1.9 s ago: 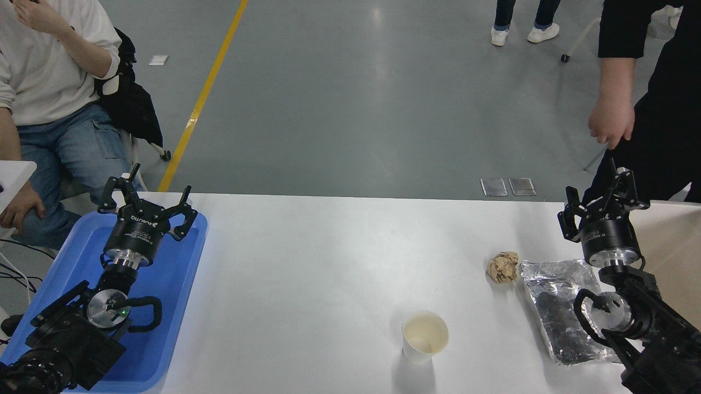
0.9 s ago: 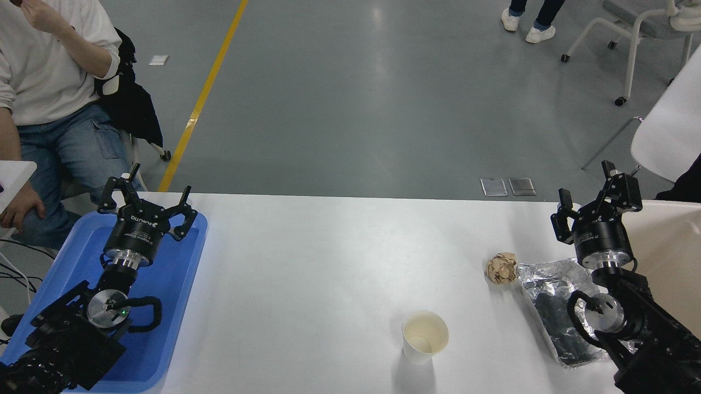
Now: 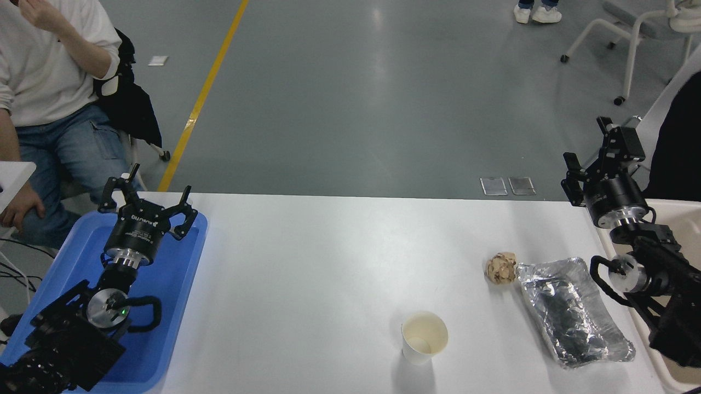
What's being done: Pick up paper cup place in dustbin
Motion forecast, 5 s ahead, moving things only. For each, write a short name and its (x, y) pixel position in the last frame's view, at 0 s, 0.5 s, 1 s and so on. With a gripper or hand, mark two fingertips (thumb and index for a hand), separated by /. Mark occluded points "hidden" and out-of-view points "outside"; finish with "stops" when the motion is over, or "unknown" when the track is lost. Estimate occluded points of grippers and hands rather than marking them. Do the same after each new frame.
white paper cup: (425, 337) (425, 337) (425, 337) (425, 337) (425, 337) (425, 337) (425, 337) (425, 337) (425, 336) (428, 331) (433, 302)
robot's right gripper: (597, 119)/(567, 153) (537, 118)/(549, 155) (509, 155)/(553, 170) (488, 207)/(541, 209) (467, 238)/(524, 235) (461, 256)/(518, 253) (438, 301)/(490, 298) (425, 327)/(473, 324) (429, 336)/(453, 335) (446, 327)/(446, 327) (448, 301)/(448, 301)

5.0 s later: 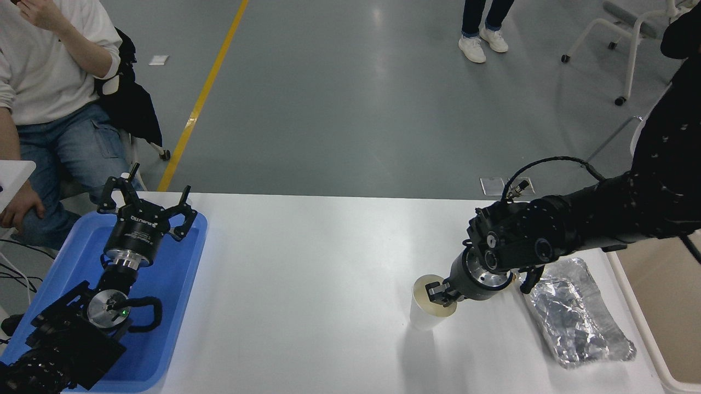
white paper cup: (433, 301) (461, 207) (479, 162) (485, 154) (520, 154) (623, 158) (699, 186) (700, 238) (699, 273) hidden hidden
seated person's right hand: (18, 4)/(22, 0) (19, 4)/(22, 0) (16, 5)/(22, 0) (18, 4)/(22, 0) (18, 5)/(23, 0) (16, 5)/(25, 0) (15, 4)/(26, 0) (18, 3)/(24, 0) (30, 14)/(45, 0) (44, 46)/(58, 41) (125, 137)/(121, 148)
robot's right gripper: (449, 299)/(449, 299) (478, 216)/(478, 216) (500, 162)/(500, 162) (502, 157)/(502, 157) (531, 154)/(531, 154) (652, 153)/(652, 153) outside outside outside outside (643, 165)/(688, 190)

